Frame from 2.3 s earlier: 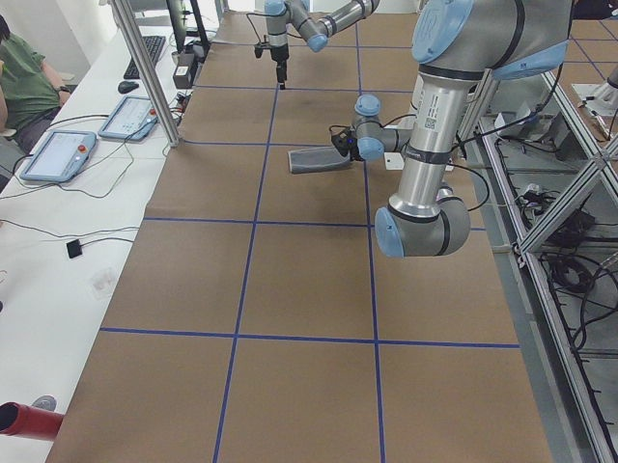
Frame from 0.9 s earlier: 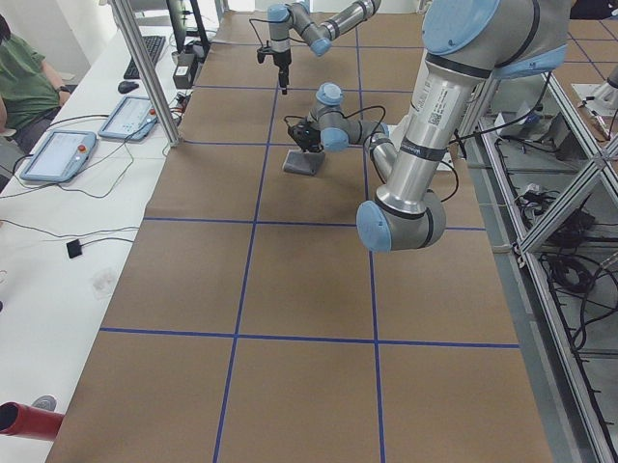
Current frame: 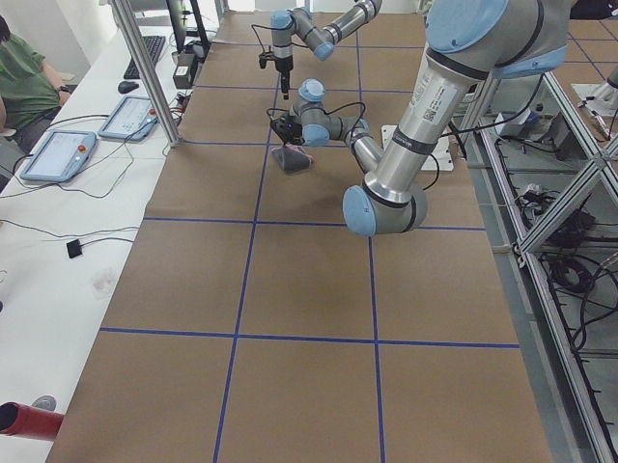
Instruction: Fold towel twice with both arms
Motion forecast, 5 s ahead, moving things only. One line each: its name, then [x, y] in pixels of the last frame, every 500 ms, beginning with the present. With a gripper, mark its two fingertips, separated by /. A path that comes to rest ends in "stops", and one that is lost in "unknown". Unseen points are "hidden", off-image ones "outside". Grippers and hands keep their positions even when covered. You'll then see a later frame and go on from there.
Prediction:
robot's left gripper: [286, 143]/[285, 143] [276, 142]/[276, 142] [283, 133]/[283, 133] [292, 124]/[292, 124] [292, 124]/[292, 124] [292, 130]/[292, 130] [287, 131]/[287, 131] [279, 130]/[279, 130] [275, 135]/[275, 134] [273, 137]/[273, 137] [273, 140]/[267, 131]

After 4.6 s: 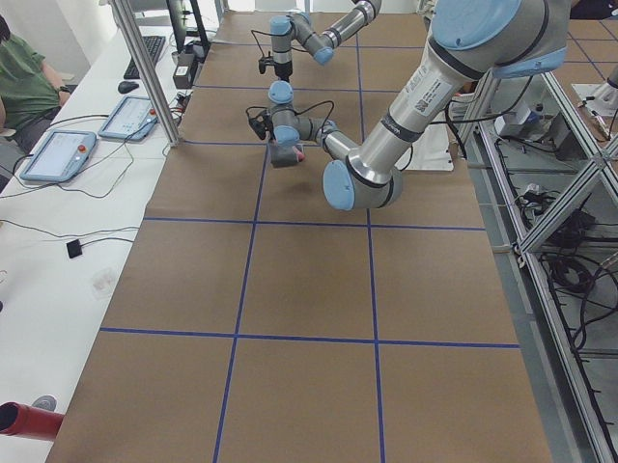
robot's left gripper: [273, 138]/[273, 138] [274, 143]/[265, 130] [281, 153]/[268, 136] [276, 161]/[265, 143] [260, 198]/[254, 176] [247, 249]/[252, 226] [254, 291]/[262, 261] [260, 317]/[273, 286] [256, 335]/[269, 304] [261, 336]/[272, 305] [264, 337]/[274, 305]
robot's right gripper: [287, 104]/[288, 94] [285, 105]/[287, 95] [285, 105]/[287, 95] [280, 100]/[283, 90] [270, 75]/[272, 64] [276, 42]/[275, 30] [289, 14]/[288, 5] [296, 9]/[296, 0] [303, 10]/[304, 1] [314, 14]/[315, 6] [315, 14]/[315, 6]

